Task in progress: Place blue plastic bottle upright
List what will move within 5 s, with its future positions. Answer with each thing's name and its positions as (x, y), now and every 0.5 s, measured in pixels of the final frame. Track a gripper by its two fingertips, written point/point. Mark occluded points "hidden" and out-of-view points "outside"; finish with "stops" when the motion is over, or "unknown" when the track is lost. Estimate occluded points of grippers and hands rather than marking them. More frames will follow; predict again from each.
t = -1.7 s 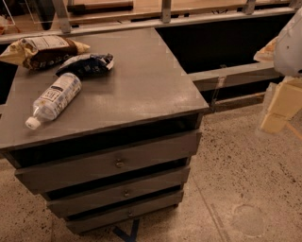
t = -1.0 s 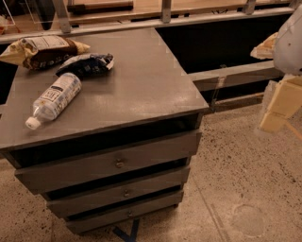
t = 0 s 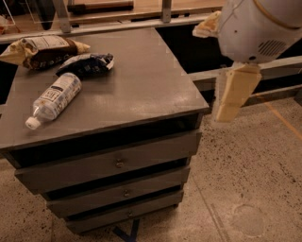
robot gripper with yellow fingers: (193, 34)/(221, 124) (171, 34)/(205, 118) (148, 34)/(189, 112) (130, 33)/(176, 107) (120, 31)/(168, 101) (112, 31)/(161, 97) (110, 34)/(158, 94) (106, 36)/(154, 92) (99, 39)/(148, 90) (91, 42)/(142, 88) (81, 43)/(135, 86)

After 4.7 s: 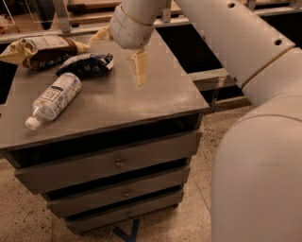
robot gripper with yellow fingers: (88, 43)/(140, 87) (77, 43)/(132, 86) (66, 43)/(124, 85) (55, 44)/(115, 84) (42, 51)/(104, 84) (30, 59)/(91, 85) (17, 63)/(78, 87) (9, 67)/(70, 89) (11, 69)/(71, 92) (13, 72)/(73, 95) (12, 76)/(70, 99)

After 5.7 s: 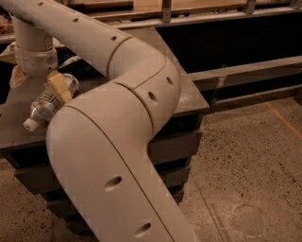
clear plastic bottle with white cap: (53, 100) (52, 100) (47, 100) (47, 97) (50, 91) (58, 86) (69, 92) (71, 103) (74, 113) (74, 103) (73, 86)
robot gripper with yellow fingers: (11, 87)/(69, 105) (16, 95)/(66, 110) (26, 104)/(57, 115) (27, 100)/(56, 113) (31, 93)/(59, 105) (39, 87)/(65, 104) (50, 88)/(74, 111) (53, 95)/(74, 122) (55, 103)/(75, 134) (56, 91)/(75, 123) (56, 70)/(72, 104)

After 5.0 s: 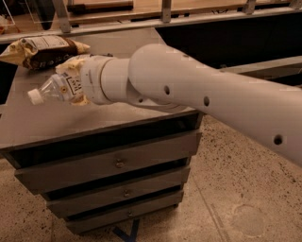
clear plastic bottle with white cap: (73, 86) (81, 79) (106, 68) (125, 60) (115, 57) (108, 54) (104, 52) (103, 52) (97, 56) (95, 63) (95, 67)
robot gripper with yellow fingers: (56, 70)/(72, 104) (69, 61)/(77, 97) (100, 47)/(97, 82) (123, 38)/(112, 70) (115, 34)/(100, 65) (110, 31)/(90, 59) (110, 29)/(83, 54) (110, 31)/(80, 53) (105, 37)/(74, 57) (106, 45)/(73, 61) (107, 51)/(73, 64)

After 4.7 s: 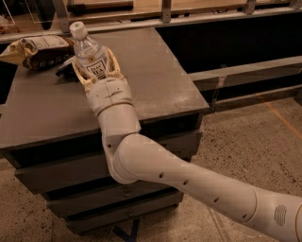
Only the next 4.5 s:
clear plastic bottle with white cap: (95, 65) (95, 68) (95, 72) (95, 75) (94, 77) (93, 79) (94, 79) stops
robot gripper with yellow fingers: (107, 48)/(73, 62) (107, 53)/(74, 65) (108, 58)/(74, 68) (108, 63)/(74, 70) (107, 65)/(74, 72) (106, 67)/(73, 73) (109, 68)/(75, 72) (118, 69)/(69, 74) (130, 72)/(52, 83) (124, 66)/(42, 85)

